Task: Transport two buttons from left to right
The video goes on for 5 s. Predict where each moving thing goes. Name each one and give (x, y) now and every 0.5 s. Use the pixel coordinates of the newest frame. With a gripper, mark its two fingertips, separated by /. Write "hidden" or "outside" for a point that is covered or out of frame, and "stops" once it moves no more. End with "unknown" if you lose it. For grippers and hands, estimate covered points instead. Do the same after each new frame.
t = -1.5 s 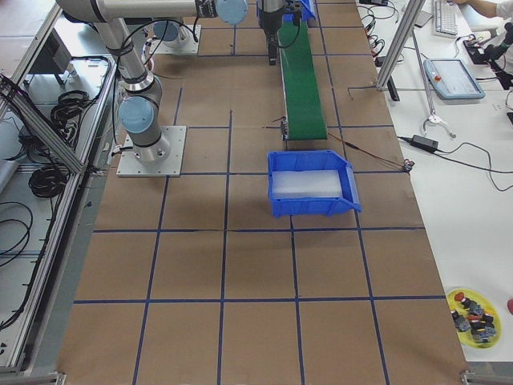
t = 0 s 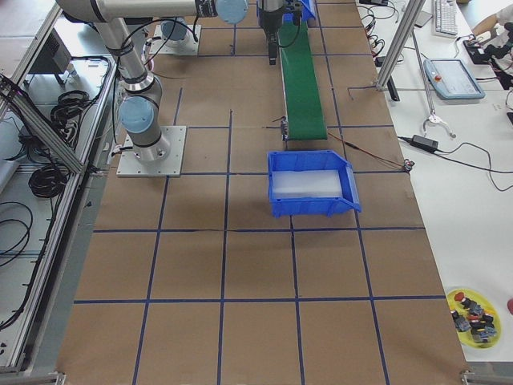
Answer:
robot's left gripper: outside outside outside outside outside/(274, 1) outside/(275, 7) (272, 5)/(273, 13) (272, 7)/(273, 13) (274, 2)/(274, 5) outside outside

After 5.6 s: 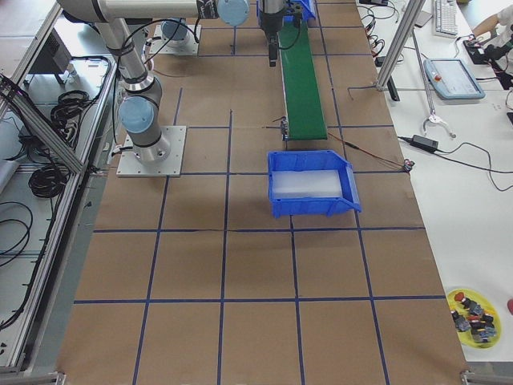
yellow-capped push button: hidden hidden hidden (295, 33) (296, 36) (296, 39) (296, 41) (297, 44) (297, 47) (297, 49) (298, 52)
robot's left gripper: outside (294, 15)/(295, 20) (296, 28)/(297, 33) (293, 26)/(295, 35) (295, 12)/(298, 22) outside outside outside outside outside outside/(294, 4)

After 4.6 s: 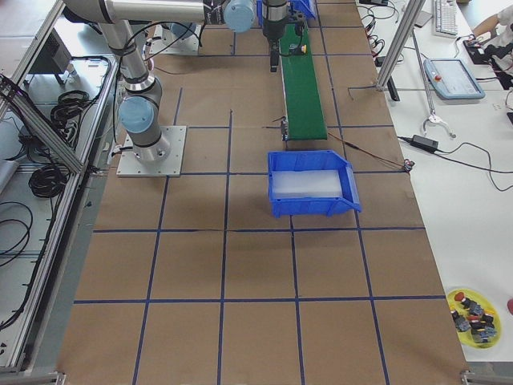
yellow-capped push button: (297, 50) (298, 52) (298, 55) (299, 57) (299, 60) (299, 62) (300, 64) (301, 67) (301, 71) (301, 74) (302, 77)
robot's left gripper: outside outside/(293, 7) (290, 4)/(290, 12) (289, 5)/(290, 11) (291, 4)/(291, 7) outside outside outside outside (296, 9)/(296, 12) (294, 20)/(295, 24)
robot's right gripper: (272, 56)/(273, 71) (273, 56)/(273, 71) (273, 56)/(274, 71) (273, 55)/(274, 71) (273, 55)/(274, 71) (273, 55)/(274, 71) (273, 56)/(274, 72) (272, 57)/(273, 73) (276, 60)/(277, 76) (288, 66)/(290, 82) (295, 70)/(297, 86)

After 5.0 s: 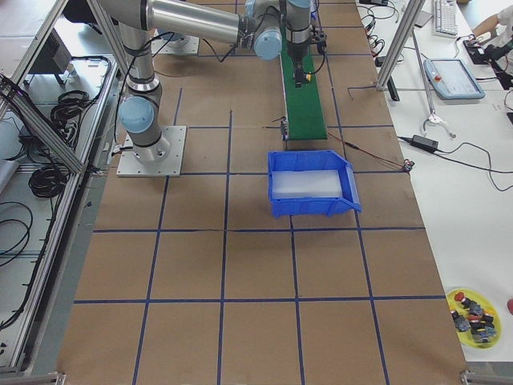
yellow-capped push button: (302, 77) (302, 80) (302, 84) (303, 87) (304, 90) (304, 94) (305, 97) (305, 100) (309, 103) (313, 105) (317, 107)
robot's left gripper: (294, 21)/(294, 25) (292, 23)/(293, 29) (292, 13)/(293, 23) outside/(290, 10) outside/(285, 1) outside outside stops
robot's right gripper: (296, 71)/(298, 86) (307, 77)/(310, 93) (316, 82)/(318, 98) (317, 87)/(318, 102) (317, 87)/(318, 103) (314, 88)/(315, 104) (312, 85)/(311, 101) (309, 88)/(307, 103) (307, 97)/(305, 110) (307, 105)/(307, 112) (315, 105)/(315, 112)

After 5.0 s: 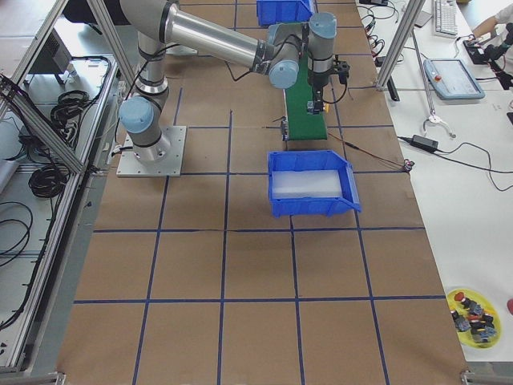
yellow-capped push button: (317, 107) (320, 144) (311, 162) (300, 176) (292, 186) stops
red-capped push button: hidden hidden hidden hidden (297, 65) (297, 69) (298, 72) (298, 74) hidden (299, 82) (300, 86)
robot's right gripper: (316, 106)/(316, 113) (318, 141)/(321, 150) (307, 169)/(310, 178) (293, 180)/(296, 189) (288, 184)/(290, 192) (289, 179)/(292, 191) (294, 169)/(301, 190) (301, 155)/(307, 175) (298, 113)/(299, 133) (289, 91)/(287, 109) (288, 82)/(285, 99)

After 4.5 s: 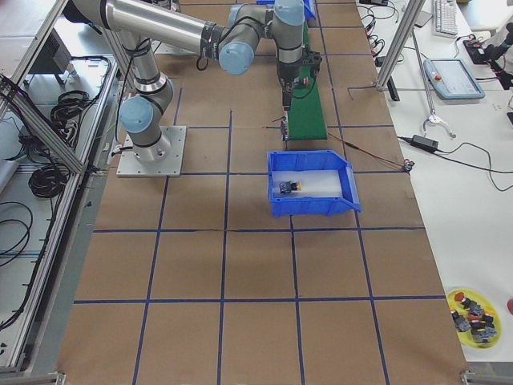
red-capped push button: (299, 82) (299, 85) (300, 89) (301, 93) (301, 96) (302, 99) (302, 103) (302, 107) (303, 112) (307, 112) (313, 121)
robot's right gripper: (289, 91)/(287, 109) (288, 82)/(285, 99) (287, 83)/(285, 100) (285, 87)/(282, 104) (291, 87)/(289, 104) (299, 82)/(300, 98) (303, 85)/(305, 100) (301, 95)/(302, 110) (301, 106)/(301, 118) (303, 111)/(303, 118) (318, 115)/(320, 123)

